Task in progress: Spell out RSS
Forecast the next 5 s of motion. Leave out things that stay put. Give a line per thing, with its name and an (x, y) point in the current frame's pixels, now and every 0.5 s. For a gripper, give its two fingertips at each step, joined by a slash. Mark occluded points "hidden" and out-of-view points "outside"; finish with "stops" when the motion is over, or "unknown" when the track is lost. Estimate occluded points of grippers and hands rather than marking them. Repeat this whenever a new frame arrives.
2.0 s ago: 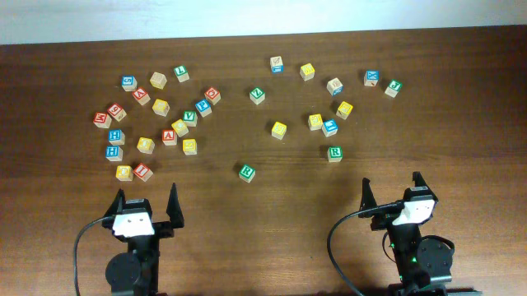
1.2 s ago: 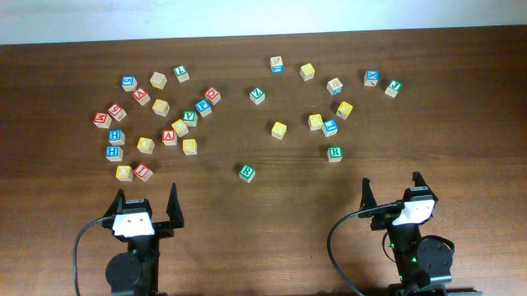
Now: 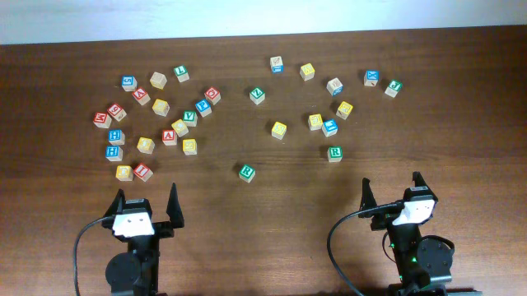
robot's left gripper: (123, 192)/(168, 186) (136, 187)/(181, 188) (149, 176)/(199, 199) (151, 130)/(199, 162) (162, 147)/(205, 145) (175, 161)/(220, 152) (206, 178)/(250, 172) (215, 162)/(253, 173) (204, 157)/(238, 171) (223, 160)/(249, 176) (239, 174)/(256, 183)

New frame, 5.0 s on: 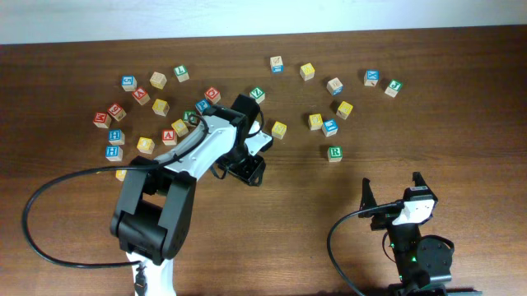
green R block: hidden hidden (241, 177) (234, 175) (230, 173) stops
robot's left gripper: (239, 174)/(256, 183) (239, 172)/(251, 178) (236, 181)/(244, 184) (222, 174)/(231, 173) (224, 176)/(234, 175) (224, 174)/(234, 173) (217, 176)/(240, 173) (212, 127)/(253, 124) (210, 125)/(251, 121) stops

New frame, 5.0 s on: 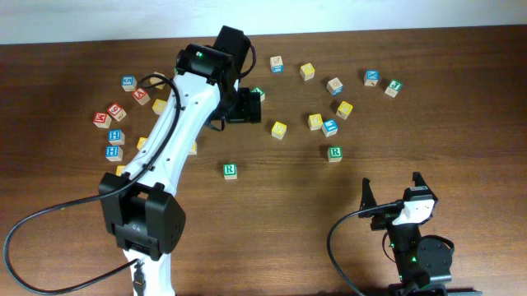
yellow S block: (279, 130) (279, 130) (279, 130) (279, 130) hidden hidden hidden hidden (256, 167) (253, 168) (252, 169)
robot's left gripper: (211, 121)/(252, 119) (244, 124)/(281, 131) (272, 118)/(301, 138) (274, 120)/(298, 137) (277, 130)/(288, 138) (278, 133)/(284, 137) (271, 139)/(277, 142) (260, 172)/(266, 174) (251, 167)/(257, 168) (243, 172)/(258, 173) (247, 173)/(255, 173)

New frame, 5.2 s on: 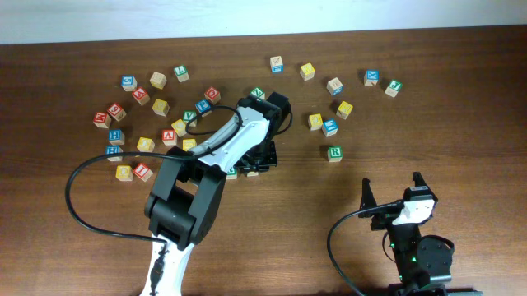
yellow S block: (189, 146) (189, 146) (189, 146) (189, 146) (189, 146) (190, 146) (192, 145) (194, 144) (202, 140) (253, 128) (286, 158)
robot's left gripper: (247, 173)/(254, 172) (243, 173)/(257, 172) (246, 152)/(264, 150) (165, 121)/(202, 108) (173, 135)/(206, 117) (177, 151)/(204, 126) (184, 158)/(201, 138) (186, 149)/(195, 139) (189, 150)/(194, 145) (249, 126)/(256, 122) (290, 161)/(298, 160)

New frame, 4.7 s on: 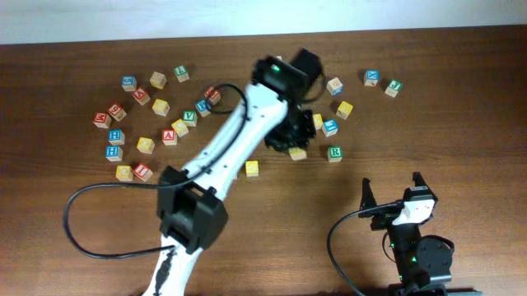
yellow S block: (297, 151) (279, 162) (276, 165) stops
robot's left gripper: (292, 149)/(300, 148) (276, 161)/(283, 161) (271, 164)/(278, 164) (261, 164)/(281, 165) (246, 122)/(285, 120) (192, 115)/(233, 104) (192, 115)/(233, 104) (177, 115)/(218, 102) (160, 136)/(199, 124) (170, 155)/(207, 146) (201, 159)/(212, 157)
robot's right gripper: (366, 180)/(408, 176) (366, 180)/(408, 176) (366, 180)/(408, 176) (366, 180)/(408, 176) (366, 180)/(408, 176) (366, 180)/(408, 176) (366, 180)/(408, 176) (366, 180)/(408, 176) (366, 180)/(408, 176) (366, 180)/(408, 176) (351, 185)/(388, 173)

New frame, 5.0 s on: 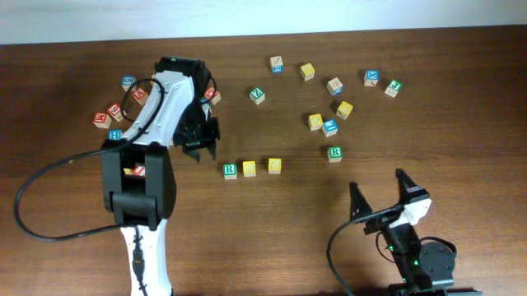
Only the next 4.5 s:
robot's left gripper: (201, 159)/(212, 157) (211, 146)/(211, 146) (195, 147)/(195, 147) (205, 142)/(208, 142) (184, 144)/(228, 141) (194, 137)/(194, 137) (194, 142)/(194, 142) (202, 152)/(202, 152) (204, 174)/(204, 174) (214, 177)/(214, 177)
robot's right gripper: (351, 185)/(388, 173) (334, 213)/(360, 181) (333, 170)/(363, 150) (300, 155)/(324, 149) (272, 134)/(307, 132) (285, 129)/(303, 128) (295, 128)/(295, 129) (303, 135)/(303, 135) (284, 163)/(284, 163) (280, 165)/(280, 165)

